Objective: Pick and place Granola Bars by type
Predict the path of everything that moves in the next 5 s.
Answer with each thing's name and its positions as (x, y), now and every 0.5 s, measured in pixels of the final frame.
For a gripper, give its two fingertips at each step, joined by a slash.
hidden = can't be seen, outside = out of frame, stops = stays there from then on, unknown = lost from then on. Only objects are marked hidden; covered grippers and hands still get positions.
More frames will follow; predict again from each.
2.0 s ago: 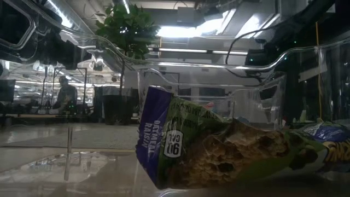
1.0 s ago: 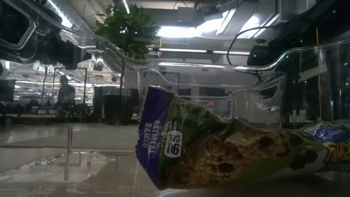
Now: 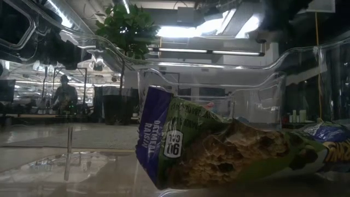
silver-backed granola bar: (269, 37) (255, 22) (228, 26) (210, 34) (203, 63) (207, 88) (211, 97) hidden hidden hidden hidden
right gripper: (262, 39)/(275, 37) (250, 23)/(261, 23) (223, 24)/(232, 27) (207, 33)/(215, 36) (201, 62)/(208, 63) (205, 86)/(210, 86) (208, 94)/(213, 95) (209, 98)/(219, 99) (217, 94)/(225, 96) (235, 65)/(240, 62) (266, 60)/(277, 57)

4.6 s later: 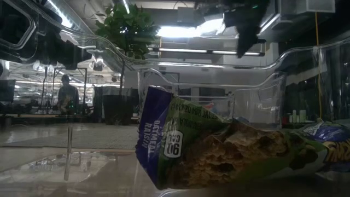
green oatmeal raisin granola bar: (325, 124) (325, 124) (325, 124) (325, 124) (325, 124) (325, 124) (326, 122) (329, 109) (329, 77) (317, 11) hidden
right gripper: (238, 57)/(244, 54) (272, 60)/(285, 58) (306, 63)/(325, 63) (310, 85)/(330, 87) (314, 108)/(335, 110) (320, 118)/(334, 119) (325, 121)/(333, 121) (326, 108)/(335, 108) (326, 78)/(336, 78) (312, 12)/(325, 12) outside

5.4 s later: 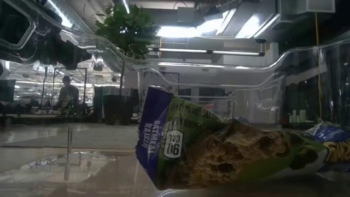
green oatmeal raisin granola bar: (246, 147) (246, 147) (246, 147) (246, 147) (246, 147) (246, 147) (242, 147) (237, 148) stops
green oatmeal raisin granola bar: hidden hidden hidden hidden hidden (224, 68) (224, 86) (224, 94) stops
right gripper: outside outside outside outside outside (205, 38)/(261, 72) (233, 39)/(273, 61) (271, 47)/(284, 50) outside outside outside

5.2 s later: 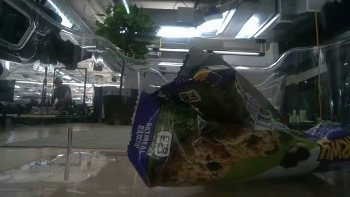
blue and silver granola bar: hidden hidden hidden hidden hidden hidden (309, 5) (281, 12) (235, 23) (225, 41) (207, 54)
right gripper: outside outside outside outside outside outside outside outside (220, 13)/(232, 16) (213, 30)/(223, 34) (201, 49)/(210, 52)

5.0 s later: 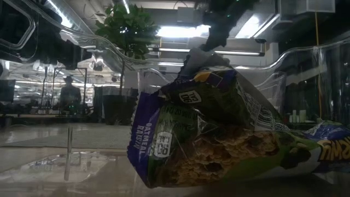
right gripper: (202, 48)/(211, 51) (193, 60)/(205, 64) (192, 77)/(205, 80) (197, 77)/(211, 77) (206, 63)/(222, 57) (215, 51)/(232, 39) outside outside outside outside outside

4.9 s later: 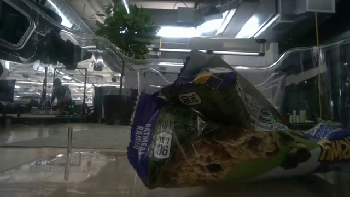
red and silver granola bar: hidden hidden hidden hidden hidden hidden hidden (323, 2) (291, 3) (250, 3) (225, 21)

